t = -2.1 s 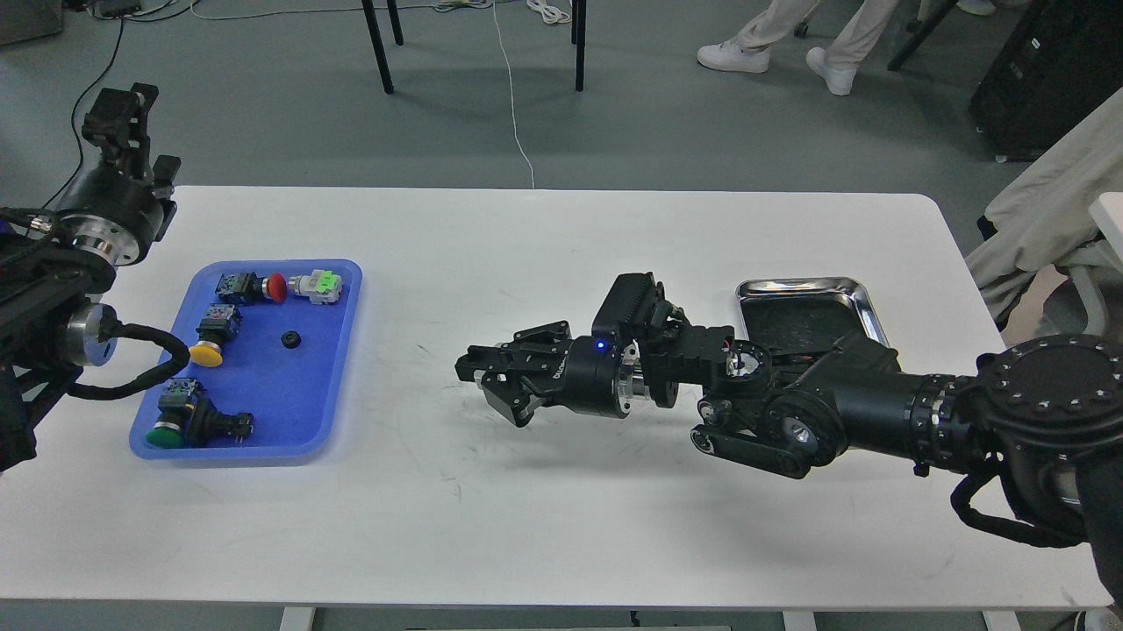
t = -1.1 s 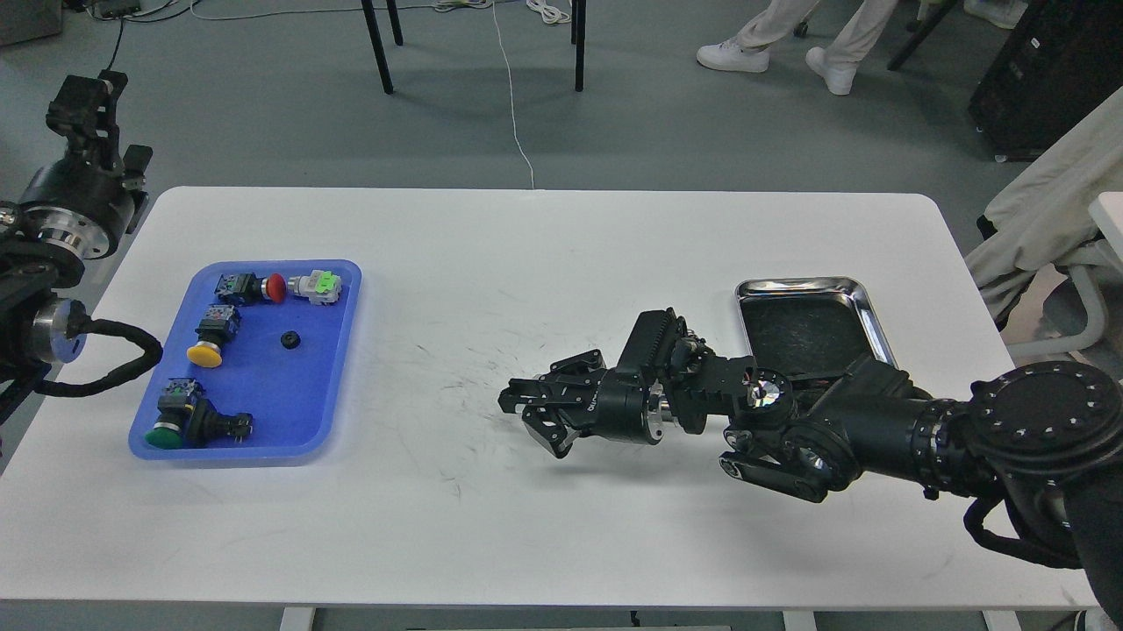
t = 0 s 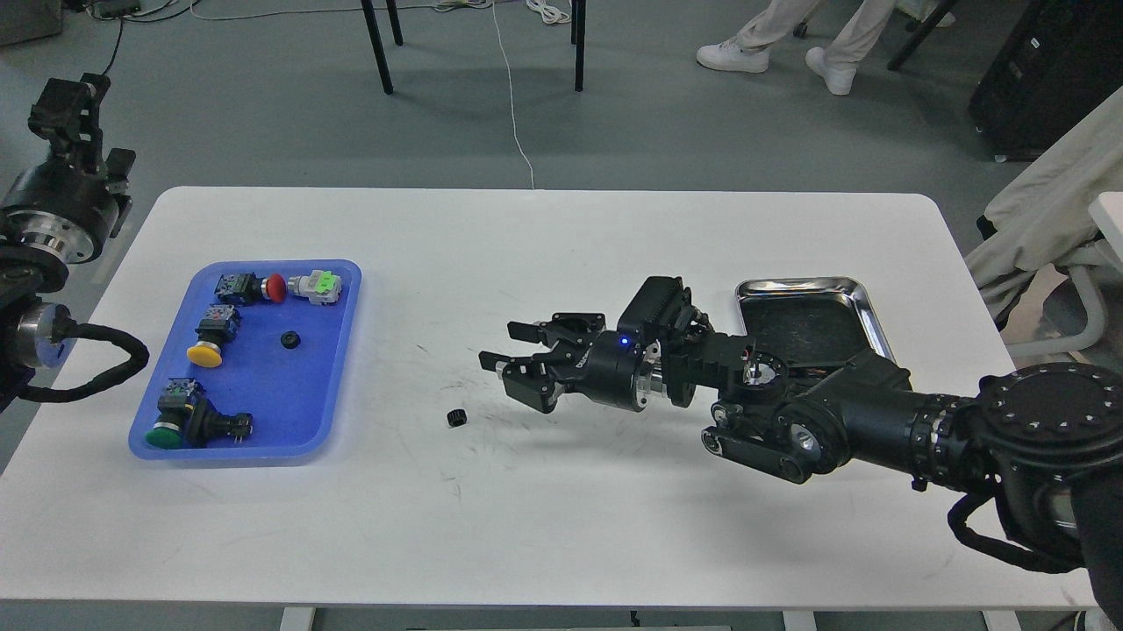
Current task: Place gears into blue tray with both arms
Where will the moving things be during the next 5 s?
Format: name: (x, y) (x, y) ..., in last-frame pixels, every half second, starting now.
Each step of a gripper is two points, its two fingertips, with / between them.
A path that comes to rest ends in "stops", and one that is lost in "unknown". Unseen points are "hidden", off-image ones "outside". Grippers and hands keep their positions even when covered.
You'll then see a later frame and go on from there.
small black gear: (456, 417) (440, 422) stops
robot's left gripper: (98, 80)/(125, 147) (34, 88)/(84, 156) (114, 172)/(173, 225) (177, 149)/(210, 211) (248, 105)/(246, 170) (143, 45)/(167, 123) (218, 97)/(220, 167) (327, 198)/(276, 219) (348, 222)/(289, 208) (362, 354)/(324, 301) (384, 411)/(365, 351)
robot's right gripper: (486, 373)/(516, 339) (510, 143)/(551, 152) (740, 62)/(754, 110) (785, 115)/(791, 166) (793, 139)/(798, 189) (799, 146)/(803, 196) (808, 151)/(812, 202) (837, 173)/(840, 223) stops

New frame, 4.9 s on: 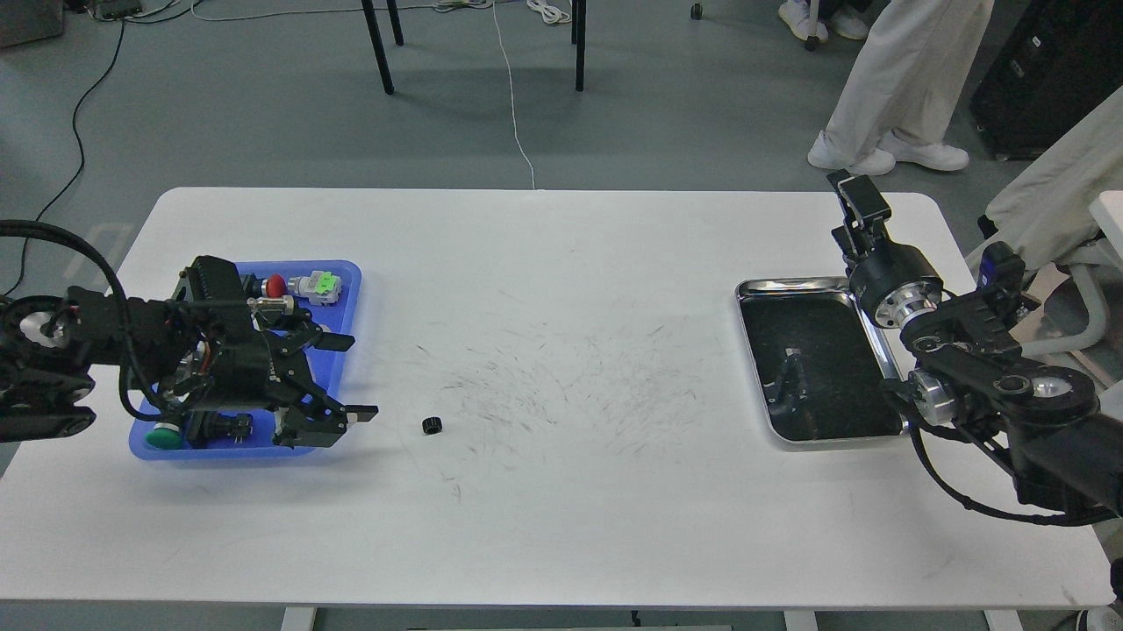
small black gear: (432, 424) (432, 424) (432, 424) (432, 424) (432, 424) (432, 424) (432, 424) (432, 424) (429, 420) (407, 380) (384, 340)
robot's left gripper: (372, 407)/(349, 346) (417, 438)/(407, 376) (414, 451)/(413, 389) (421, 459)/(422, 406) (425, 453)/(426, 406) (430, 448)/(431, 410) (424, 445)/(425, 415) (428, 444)/(429, 416) (428, 443)/(429, 419) (435, 430)/(435, 420) (429, 386)/(428, 381)
robot's right gripper: (837, 177)/(840, 227) (837, 180)/(840, 230) (836, 181)/(841, 230) (837, 187)/(842, 236) (837, 191)/(842, 240) (837, 196)/(843, 245) (837, 205)/(843, 253) (841, 207)/(847, 256) (842, 213)/(849, 261) (844, 217)/(850, 265) (840, 224)/(847, 271)

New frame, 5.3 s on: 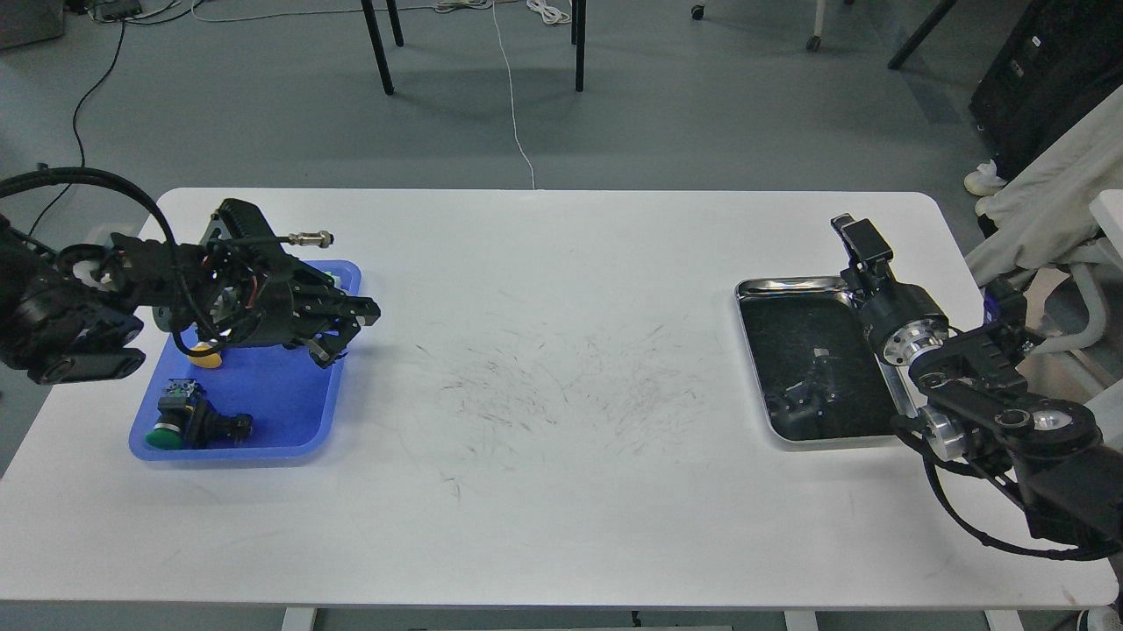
small black gear: (370, 315) (308, 326) (291, 350) (276, 337) (278, 342) (301, 363) (303, 363) (287, 369) (274, 371) stops
robot's left gripper: (387, 321)/(385, 316) (302, 305)/(297, 303) (297, 344)/(292, 343) (275, 351)/(271, 350) (281, 338)/(276, 339) (309, 351)/(304, 353) (301, 349)/(293, 354) (291, 344)/(275, 353) (251, 271)/(216, 300) (133, 104)/(125, 168) outside/(81, 81)
robot's right gripper: (840, 222)/(847, 270) (839, 218)/(846, 265) (838, 215)/(845, 263) (838, 216)/(845, 264) (838, 218)/(845, 265) (832, 217)/(840, 264) (830, 218)/(838, 265) (829, 217)/(837, 264) (825, 205)/(832, 253) (849, 166)/(852, 217) (892, 69)/(868, 136)

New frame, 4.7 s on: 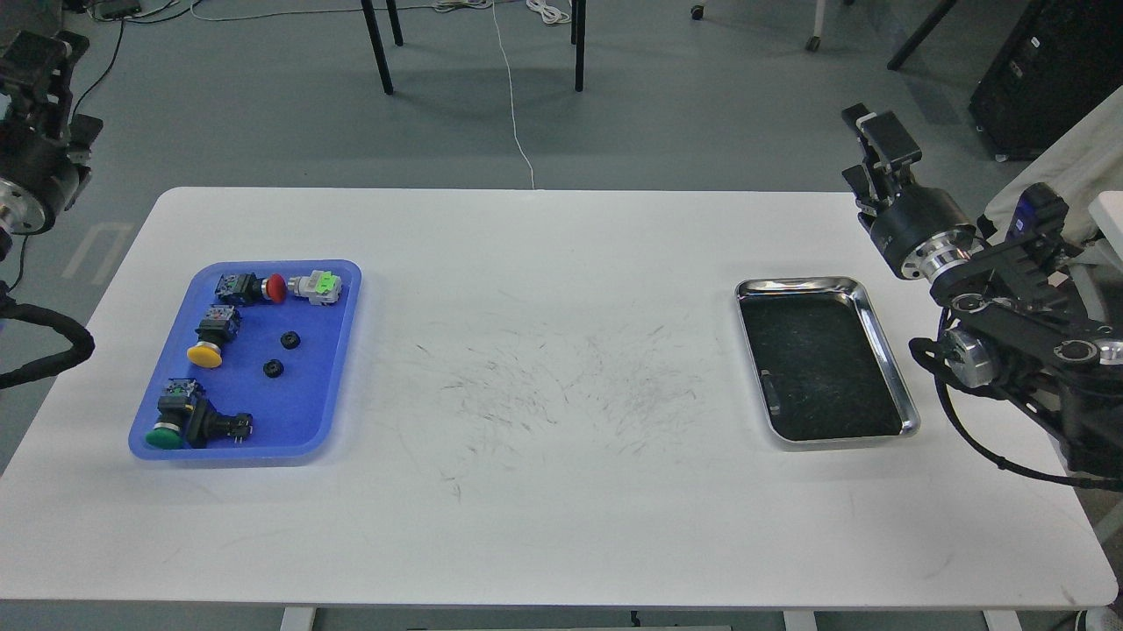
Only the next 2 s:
robot's left gripper: (70, 35)/(89, 112) (71, 17)/(109, 98) (158, 34)/(194, 109) (197, 18)/(242, 95) (187, 11)/(242, 88)
robot's right gripper: (853, 110)/(851, 167) (892, 71)/(859, 141) (885, 72)/(846, 143) (880, 73)/(833, 144) (859, 79)/(813, 149)

